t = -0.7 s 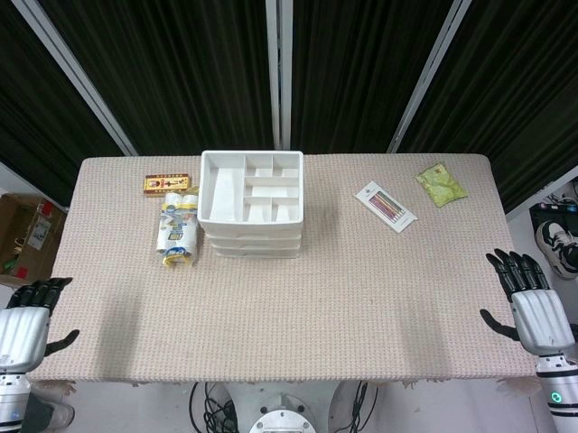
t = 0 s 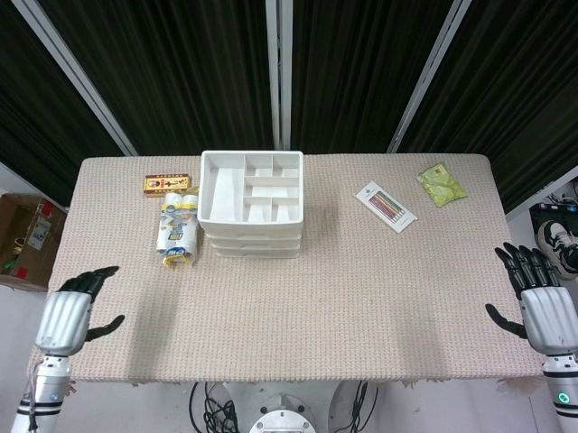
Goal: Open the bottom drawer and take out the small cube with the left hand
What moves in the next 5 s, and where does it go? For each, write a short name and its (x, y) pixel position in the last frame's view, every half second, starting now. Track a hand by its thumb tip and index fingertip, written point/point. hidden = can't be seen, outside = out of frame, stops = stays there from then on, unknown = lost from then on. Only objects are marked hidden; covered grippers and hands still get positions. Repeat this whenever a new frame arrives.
clear plastic drawer: (255, 229) (255, 229) (255, 229) (255, 229) (255, 229) (255, 230) (254, 235) (254, 240) (255, 241) (255, 241) (255, 247)
left hand: (124, 317)/(118, 268) (211, 299)/(214, 272) (265, 288)/(263, 260) (268, 275)/(263, 250) (262, 264)/(260, 245) (259, 258)/(262, 245) (256, 264)/(261, 252) (261, 284)/(259, 264) (262, 301)/(267, 271) (257, 294)/(267, 257) (253, 289)/(262, 258)
right hand: (487, 305)/(496, 249) (490, 307)/(500, 250) (491, 310)/(502, 252) (494, 312)/(505, 255) (496, 313)/(508, 257) (496, 313)/(509, 257) (493, 314)/(506, 257) (493, 315)/(506, 259) (496, 316)/(509, 259) (499, 317)/(514, 260) (502, 318)/(518, 261)

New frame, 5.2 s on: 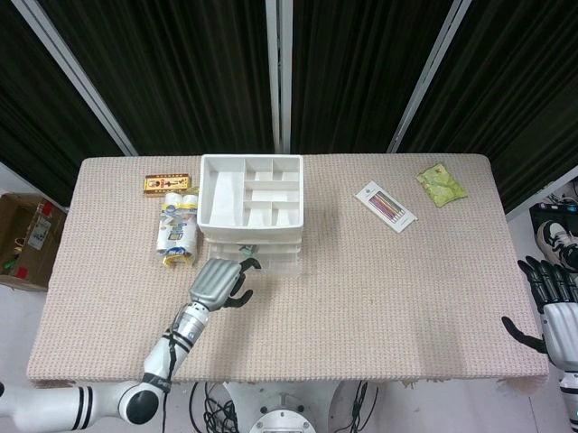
clear plastic drawer: (255, 252) (253, 270) stops
small green cube: (247, 248) (247, 268) (247, 269) (248, 270) (248, 270) (248, 269) (248, 267) hidden (315, 328) (318, 326) (320, 325)
left hand: (251, 290)/(260, 267) (250, 313)/(260, 290) (253, 313)/(268, 278) (248, 280)/(262, 257) (249, 279)/(263, 258) (249, 278)/(261, 259) (248, 276)/(258, 257) (277, 304)/(294, 290) (312, 336)/(322, 330) (247, 297)/(261, 269) (135, 296)/(136, 252)

